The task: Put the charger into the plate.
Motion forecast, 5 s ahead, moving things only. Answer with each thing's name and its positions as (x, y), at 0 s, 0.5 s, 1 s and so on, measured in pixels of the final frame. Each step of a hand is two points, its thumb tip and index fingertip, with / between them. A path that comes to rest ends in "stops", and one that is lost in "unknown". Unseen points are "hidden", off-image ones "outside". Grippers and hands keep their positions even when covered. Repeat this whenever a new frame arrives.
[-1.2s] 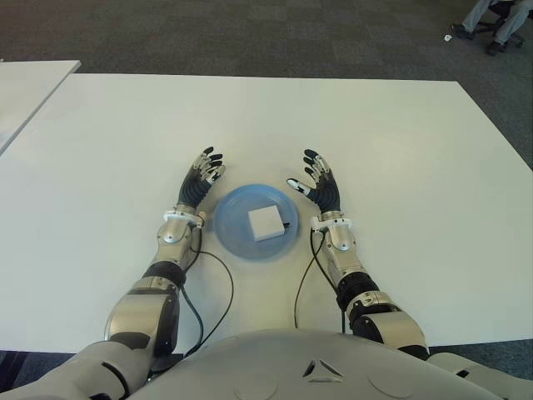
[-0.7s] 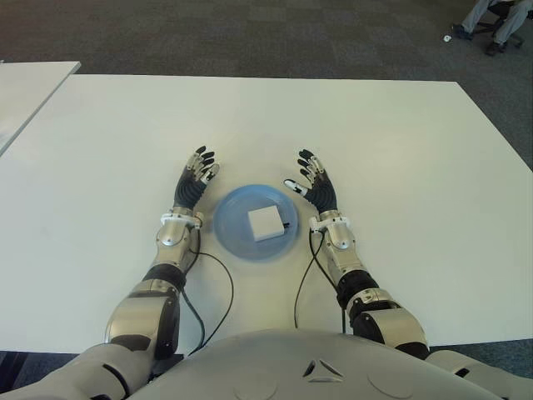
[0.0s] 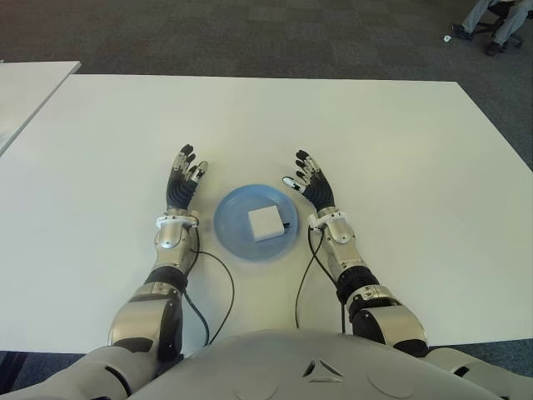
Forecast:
right robot hand: (283, 179)/(299, 151) (287, 173)/(298, 151) (291, 169)/(304, 148) (296, 164)/(313, 146) (300, 161)/(319, 146) stops

